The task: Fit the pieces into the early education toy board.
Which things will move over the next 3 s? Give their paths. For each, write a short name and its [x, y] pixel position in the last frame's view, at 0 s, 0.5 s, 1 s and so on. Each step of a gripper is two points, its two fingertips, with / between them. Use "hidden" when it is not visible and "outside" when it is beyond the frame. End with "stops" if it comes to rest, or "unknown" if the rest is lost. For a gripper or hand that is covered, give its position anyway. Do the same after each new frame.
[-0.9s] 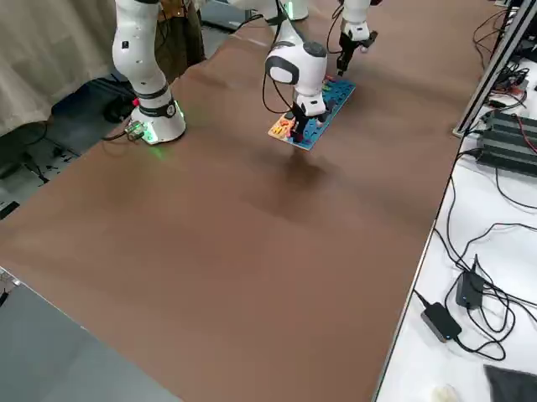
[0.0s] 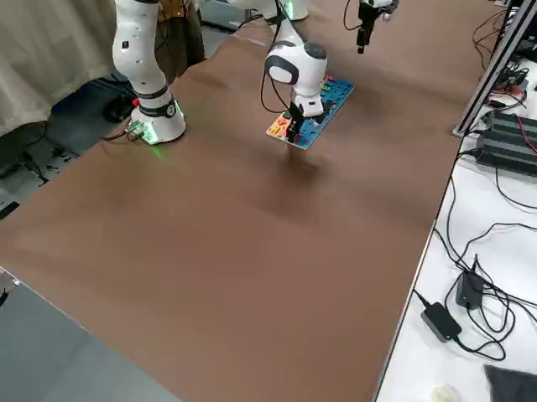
left gripper: [290, 142]/[296, 134] [297, 134]/[306, 121] [305, 126]/[318, 110] [310, 118]/[328, 99] [303, 105]/[322, 85] [296, 92]/[316, 71] [290, 82]/[311, 60]
right gripper: [360, 54]/[366, 45] [389, 21]/[392, 15] outside outside outside outside outside

